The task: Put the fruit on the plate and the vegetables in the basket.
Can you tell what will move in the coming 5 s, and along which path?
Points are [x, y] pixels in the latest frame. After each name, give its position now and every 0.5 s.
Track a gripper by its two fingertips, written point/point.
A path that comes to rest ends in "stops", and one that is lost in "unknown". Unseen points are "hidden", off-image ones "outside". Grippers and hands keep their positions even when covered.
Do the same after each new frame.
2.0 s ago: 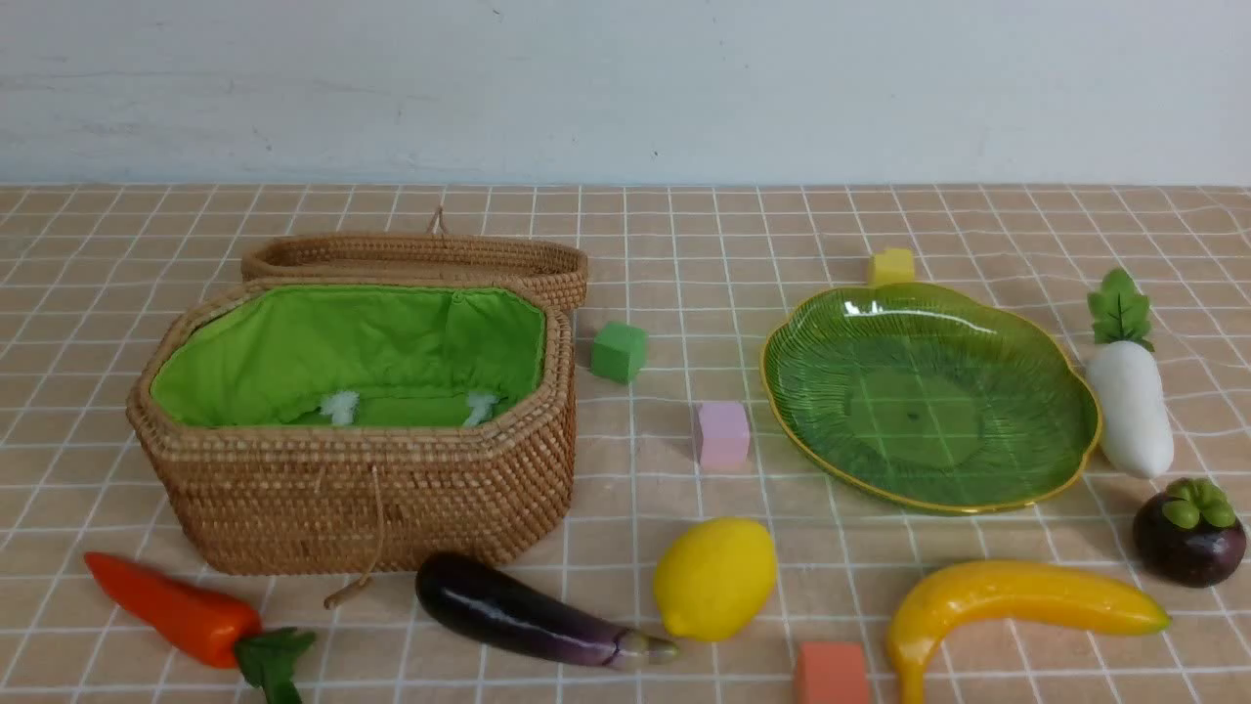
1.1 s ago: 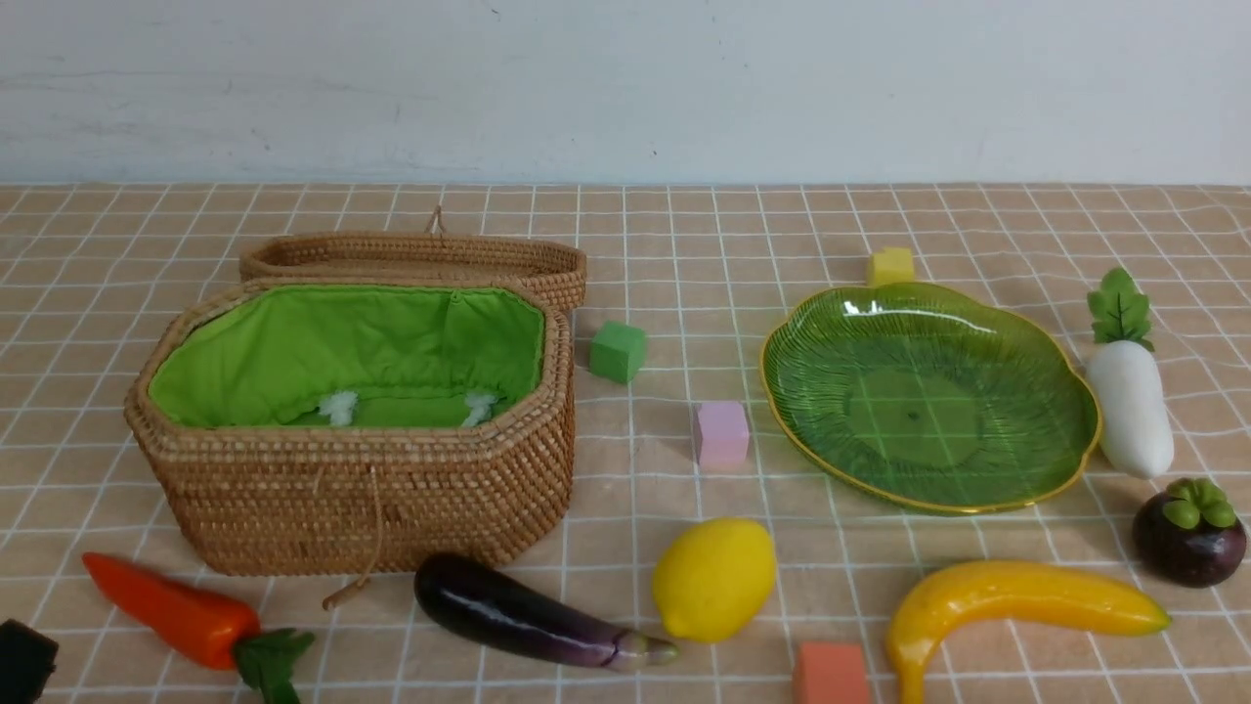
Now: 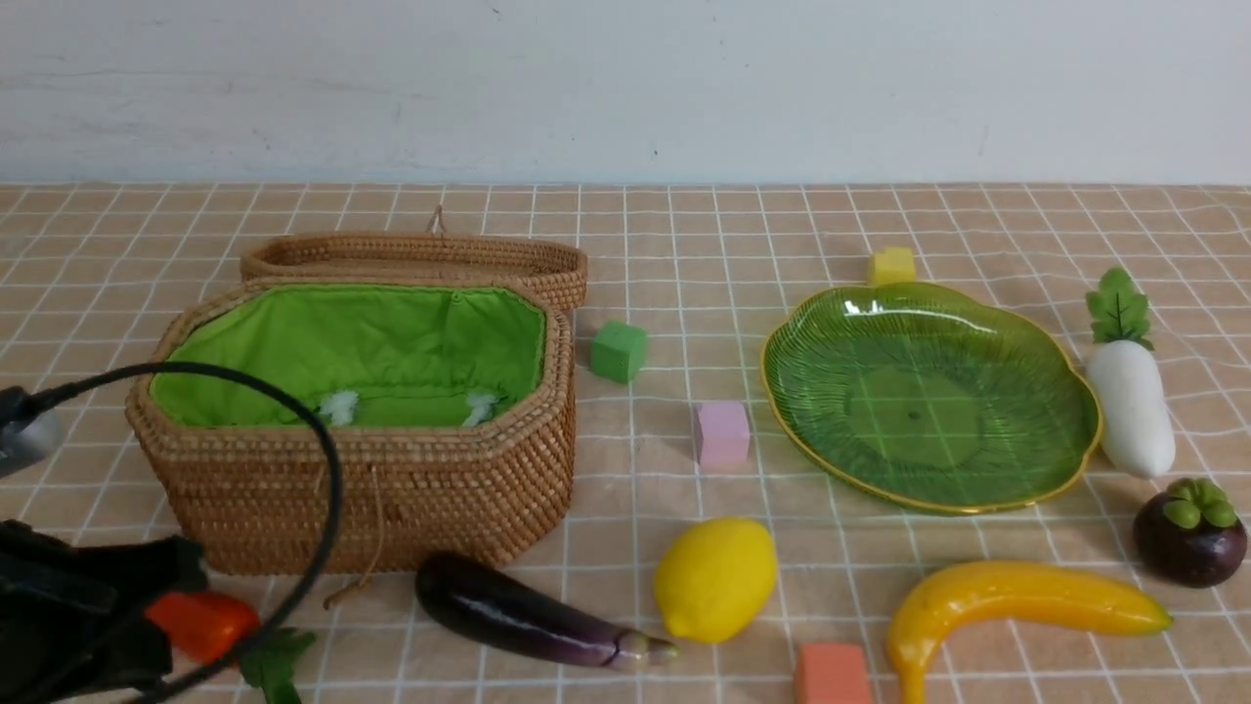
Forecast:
orange carrot: [201, 620] [201, 620] [201, 620] [195, 627] [143, 671] [51, 405] [289, 323] [395, 415] hidden hidden hidden
purple eggplant: [532, 614] [532, 614] [532, 614] [532, 614] [532, 614] [532, 614] [532, 614] [532, 614] [532, 614] [523, 604] [481, 555]
robot's left gripper: [167, 666]/[167, 666] [15, 623]/[18, 621] [61, 598]/[116, 547] [101, 598]/[156, 557] [83, 598]/[102, 587] [91, 240]/[113, 244] [476, 259]/[479, 277] [480, 244]/[505, 354] [608, 580]/[578, 678] [576, 614]/[559, 676] [535, 604]/[523, 661]

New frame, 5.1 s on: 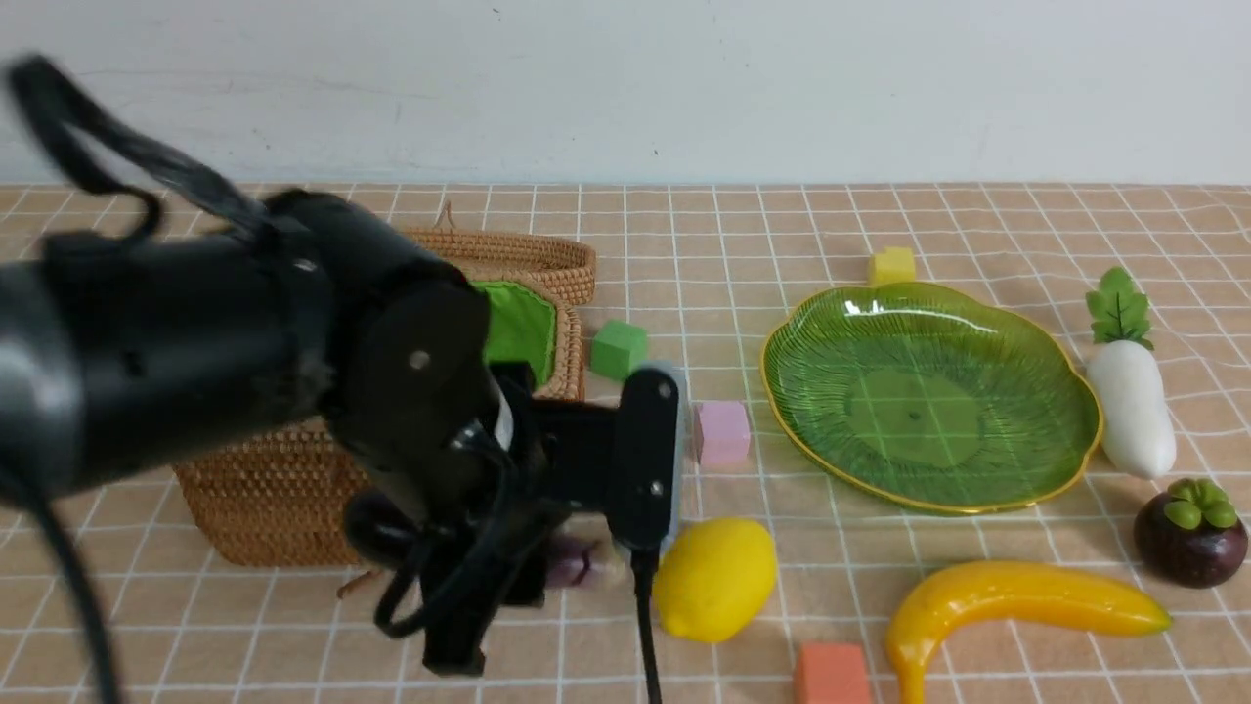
purple eggplant: [473, 546] [344, 297] hidden hidden hidden hidden hidden hidden hidden hidden hidden
yellow lemon: [715, 579] [715, 579] [715, 579] [715, 579] [686, 561] [824, 468] [914, 407] [932, 391] stops
yellow banana: [1014, 606] [1014, 606] [1014, 606] [1014, 606] [1014, 606] [1014, 606] [1014, 606] [1014, 606] [1013, 579] [1010, 511] [1007, 444]
robot's left gripper: [533, 548]/[523, 609] [398, 270]/[409, 322] [499, 364]/[555, 443] [706, 512]/[771, 575] [664, 534]/[720, 605] [879, 326]/[959, 376] [885, 369]/[966, 425] [786, 207]/[826, 223] [387, 492]/[387, 492] outside outside
robot's right gripper: outside outside outside outside outside outside outside outside [1064, 617]/[1100, 583] [1026, 628]/[1050, 561] [1029, 660]/[1042, 617]

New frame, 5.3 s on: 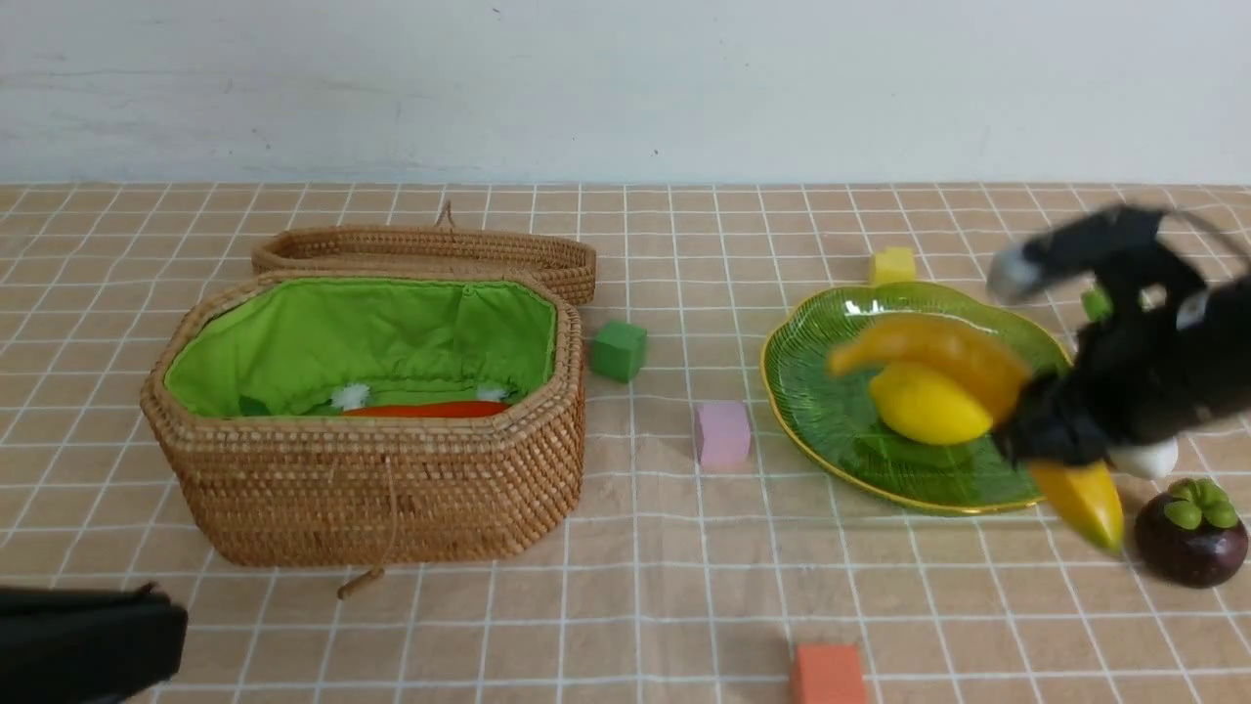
yellow lemon: [932, 399] [932, 399] [885, 397] [887, 397] [886, 397] [881, 394] [869, 385] [857, 377] stops
yellow banana: [1005, 403] [1018, 348] [960, 381] [960, 381] [960, 381] [962, 381] stops
dark purple mangosteen: [1190, 534] [1190, 534] [1190, 534] [1188, 538] [1063, 482] [973, 447] [939, 444] [904, 441] stops
white radish: [1130, 381] [1130, 381] [1122, 379] [1122, 379] [1127, 381] [1132, 382] [1136, 383] [1141, 385] [979, 281] [675, 173] [404, 336]
robot's left gripper: [159, 635]/[159, 635] [173, 613]/[173, 613] [166, 594]/[166, 594] [163, 588]/[163, 588] [179, 556]/[179, 556] [183, 545]/[183, 545] [183, 545]/[183, 545] [225, 547]/[225, 547] [264, 552]/[264, 552] outside outside
robot's right gripper: [994, 449]/[1035, 427] [1008, 379]/[1067, 375] [1144, 443]/[1249, 453] [1124, 519]/[1215, 553] [1044, 402]/[1128, 425] [954, 377]/[1044, 390] [1115, 336]/[1202, 361] [1075, 366]/[1148, 393] [1119, 365]/[1189, 379] [554, 141]/[608, 116] [276, 267]/[344, 189]

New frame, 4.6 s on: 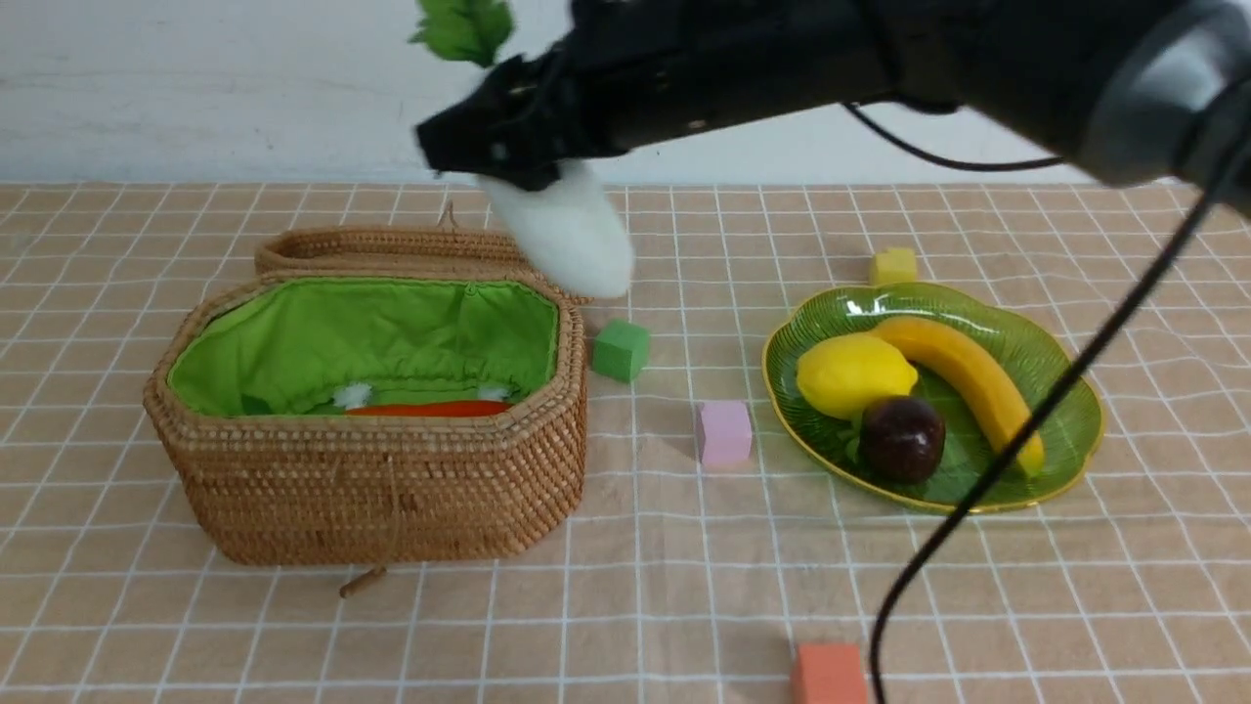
white radish: [534, 170] [371, 377] [422, 387] stops
robot's left gripper: outside outside outside outside outside outside outside outside [54, 670]/[54, 670] outside outside
robot's right gripper: [431, 146]/[487, 108] [283, 249]/[356, 181] [792, 241]/[792, 241] [1146, 665]/[1152, 662] outside outside outside stops

